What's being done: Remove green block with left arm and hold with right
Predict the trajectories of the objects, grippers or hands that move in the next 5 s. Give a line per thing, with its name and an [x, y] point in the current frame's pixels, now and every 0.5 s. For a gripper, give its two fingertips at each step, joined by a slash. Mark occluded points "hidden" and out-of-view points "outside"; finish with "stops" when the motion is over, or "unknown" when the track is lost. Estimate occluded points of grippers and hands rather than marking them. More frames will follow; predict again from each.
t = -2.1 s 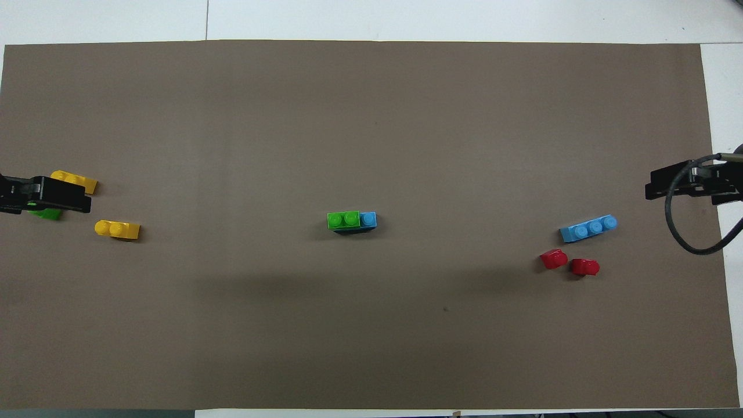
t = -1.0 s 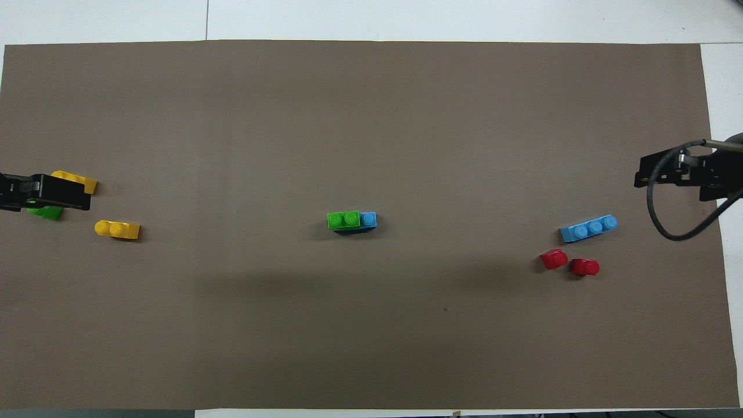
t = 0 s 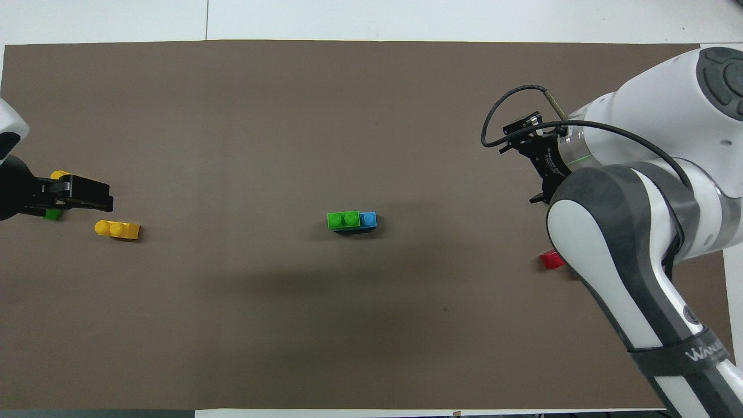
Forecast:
robot's left gripper: [101, 202]/[37, 207] [155, 210]/[95, 218] [211, 214]/[156, 232] [269, 209]/[231, 246] [307, 195]/[295, 243] [319, 190]/[318, 236] [324, 196]/[327, 240] [336, 205]/[341, 246] [332, 201]/[337, 243] stops
robot's right gripper: [536, 195]/[507, 151] [489, 203]/[477, 156] [458, 210]/[452, 164] [430, 227]/[423, 183] [413, 228]/[409, 186] [393, 229]/[388, 187] [385, 230]/[381, 189] [376, 234]/[372, 193] [377, 234]/[373, 194] [372, 234]/[369, 199] [370, 222]/[369, 207]

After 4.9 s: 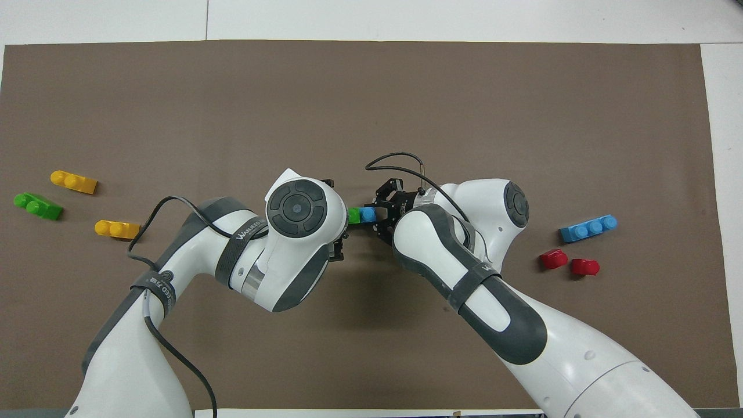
green block: [345, 216] [343, 216] [341, 215] [325, 203] [264, 183] [232, 180] [169, 175] [138, 177] [135, 175] [138, 168] [140, 167]
long blue block: [353, 217] [352, 217] [351, 217] [350, 215] [364, 203] [410, 186] [529, 169] [537, 174] [537, 179] [542, 187] [542, 187]
robot's left gripper: [331, 199]/[336, 241] [331, 202]/[336, 237] [331, 208]/[334, 223] [309, 194]/[312, 209] [254, 176]/[258, 193] [190, 167]/[192, 184] [149, 167]/[149, 183] [124, 164]/[123, 180] [129, 158]/[127, 173] [134, 156]/[129, 170] [135, 152]/[129, 168]
robot's right gripper: [370, 222]/[369, 207] [368, 221]/[368, 207] [368, 222]/[367, 207] [366, 221]/[366, 206] [381, 206]/[381, 191] [494, 171]/[491, 154] [558, 176]/[556, 160] [546, 183]/[544, 168] [553, 189]/[551, 175] [555, 192]/[552, 176] [578, 194]/[569, 156]

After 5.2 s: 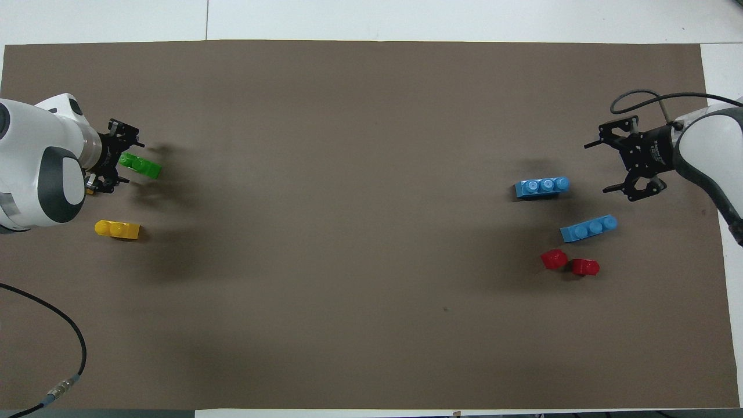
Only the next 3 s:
robot's left gripper: [138, 146]/[126, 175] [124, 132]/[105, 170] [103, 146]/[63, 175] [90, 177]/[36, 190] [95, 195]/[36, 204] [89, 191]/[28, 197] [77, 192]/[14, 194]
robot's right gripper: [606, 186]/[588, 146] [643, 182]/[602, 153] [673, 189]/[614, 182] [694, 194]/[634, 188] [702, 194]/[641, 187] [703, 190]/[642, 183] [704, 185]/[644, 181]

